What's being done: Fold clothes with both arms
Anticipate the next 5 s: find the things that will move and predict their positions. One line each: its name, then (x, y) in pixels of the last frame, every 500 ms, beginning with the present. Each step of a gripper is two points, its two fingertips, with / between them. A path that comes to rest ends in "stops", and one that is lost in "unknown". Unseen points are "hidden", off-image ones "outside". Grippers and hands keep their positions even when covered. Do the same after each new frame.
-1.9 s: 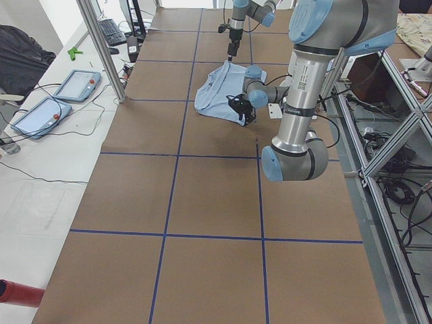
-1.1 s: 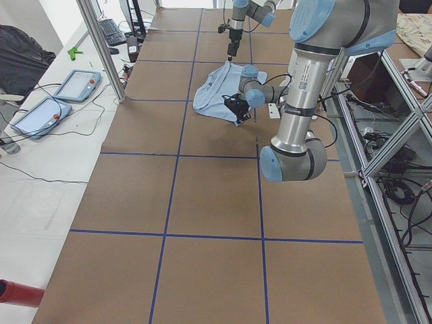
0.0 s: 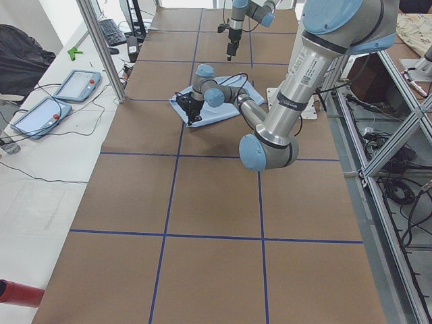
light blue shirt: (217, 101) (211, 101) (206, 101) stops
robot's left gripper: (189, 125)/(189, 125) (172, 123)/(172, 122) (162, 115)/(162, 115) (156, 115)/(156, 114) (151, 123)/(150, 111) (165, 122)/(165, 108) (181, 118)/(181, 104) (185, 120)/(185, 106) stops
robot's right gripper: (230, 61)/(234, 57) (229, 61)/(234, 57) (229, 61)/(234, 57) (229, 62)/(234, 57) (229, 65)/(233, 60) (227, 78)/(230, 71) (232, 85)/(231, 77) (238, 89)/(234, 80) (240, 91)/(235, 83) (240, 91)/(237, 87) (239, 90)/(238, 88)

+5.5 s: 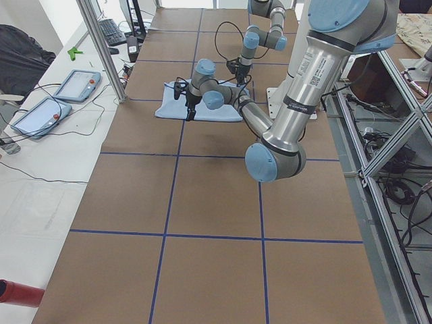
robot's right gripper: (239, 89)/(238, 88) (236, 84)/(236, 84) (239, 79)/(239, 78) (231, 77)/(229, 71) (223, 84)/(221, 74) (225, 83)/(222, 73) (226, 83)/(223, 73) (227, 84)/(224, 74) (225, 82)/(222, 71) (217, 74)/(215, 63) (212, 76)/(209, 65)

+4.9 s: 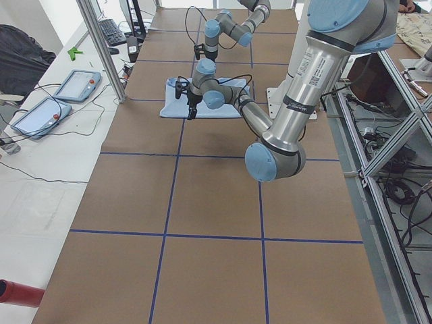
robot's left gripper: (189, 119)/(189, 106) (189, 120)/(189, 106) (189, 120)/(189, 106) (189, 120)/(189, 106) (191, 119)/(191, 105) (195, 115)/(194, 101) (214, 112)/(210, 98) (240, 114)/(233, 103) (250, 119)/(242, 109) (249, 118)/(244, 112) (249, 117)/(246, 113)
robot's right gripper: (213, 74)/(210, 64) (207, 83)/(205, 72) (208, 85)/(206, 74) (206, 82)/(204, 71) (204, 78)/(202, 67) (201, 76)/(199, 65) (207, 71)/(205, 62) (215, 65)/(215, 57) stops

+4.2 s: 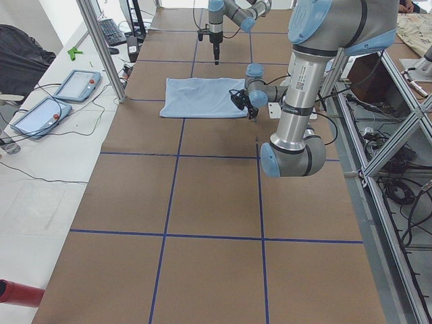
robot's left gripper: (250, 119)/(243, 110) (249, 117)/(245, 112) (248, 115)/(247, 114) (248, 108)/(248, 108) (249, 106)/(249, 106) stops
robot's right gripper: (217, 65)/(217, 58) (217, 65)/(217, 58) (218, 65)/(217, 58) (219, 66)/(219, 58) (231, 77)/(235, 69) (241, 85)/(247, 78) (244, 87)/(250, 79) (244, 88)/(250, 80) stops

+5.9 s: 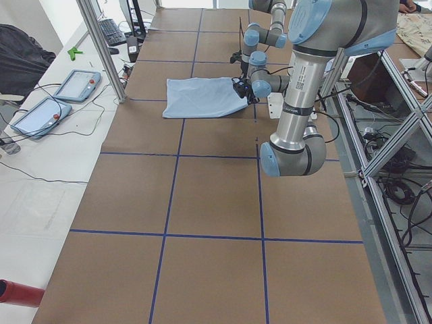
light blue shirt: (206, 97) (211, 97) (215, 98) (220, 98) (218, 99) (216, 101) (213, 101) (211, 102) (208, 102) stops
robot's left gripper: (249, 104)/(249, 104) (249, 104)/(249, 104) (251, 102)/(250, 102) (263, 94)/(263, 94) (265, 93)/(265, 93) (245, 96)/(245, 96) (229, 99)/(229, 99) (198, 105)/(198, 105) (186, 112)/(182, 104) (184, 116)/(179, 103) (182, 120)/(178, 107)
robot's right gripper: (244, 87)/(245, 86) (243, 86)/(243, 86) (245, 82)/(246, 82) (257, 74)/(257, 74) (254, 75)/(255, 75) (234, 74)/(234, 74) (220, 76)/(220, 76) (197, 83)/(198, 83) (180, 80)/(188, 76) (186, 81)/(194, 75) (198, 86)/(205, 78)

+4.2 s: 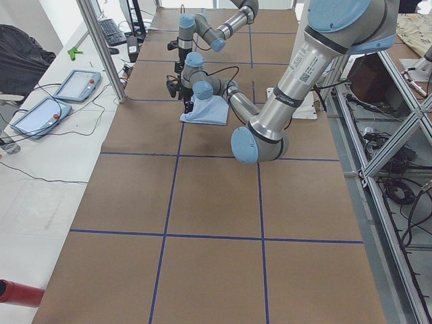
robot's left gripper: (185, 113)/(180, 101) (182, 119)/(178, 105) (182, 121)/(178, 107) stops
robot's right gripper: (181, 79)/(189, 74) (193, 84)/(201, 76) (201, 89)/(207, 80) (202, 89)/(206, 78) (200, 86)/(203, 75) (199, 86)/(202, 75) (198, 85)/(201, 74) (203, 87)/(206, 77) (200, 86)/(204, 75) (194, 83)/(198, 72) (184, 71)/(187, 62)

